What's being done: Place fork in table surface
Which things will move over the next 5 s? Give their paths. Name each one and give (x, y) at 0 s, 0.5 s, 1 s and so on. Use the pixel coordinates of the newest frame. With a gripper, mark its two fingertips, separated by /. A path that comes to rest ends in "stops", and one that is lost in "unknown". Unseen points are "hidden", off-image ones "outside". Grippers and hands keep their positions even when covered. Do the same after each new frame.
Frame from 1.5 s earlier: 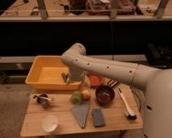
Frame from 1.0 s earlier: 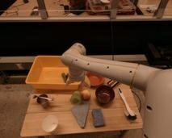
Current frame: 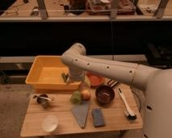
robot's right gripper: (88, 87)/(69, 86) (88, 87)/(69, 86) (88, 87)/(68, 86) (82, 85)/(62, 86) (64, 84)/(44, 90) (45, 87)/(26, 101) (42, 88)/(24, 103) (41, 87)/(26, 104) (35, 88)/(22, 105) (36, 89)/(24, 106) (37, 90)/(26, 107)

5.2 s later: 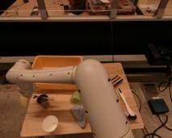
silver metal fork: (43, 98) (43, 98) (43, 98) (43, 98) (43, 98) (43, 97) (43, 97) (40, 96) (37, 95) (39, 95) (43, 98)
robot's right gripper: (38, 90)/(27, 107) (41, 91)/(31, 106) (41, 93)/(32, 104) (41, 93)/(32, 104) (42, 91)/(34, 103) (42, 92)/(36, 100) (40, 94)/(37, 98) (39, 94)/(37, 97) (37, 91)/(34, 95) (39, 90)/(35, 94) (41, 93)/(38, 97)

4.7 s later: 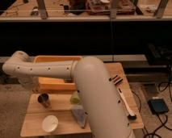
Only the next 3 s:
silver metal fork: (39, 95) (45, 100) (52, 105) (57, 109) (60, 112) (63, 114) (65, 114)
robot's right gripper: (39, 91)/(36, 94) (44, 95)/(40, 99) (50, 100)/(46, 104) (55, 104)/(52, 107) (59, 106)/(55, 110) (66, 102)/(52, 112) (70, 100)/(53, 109)

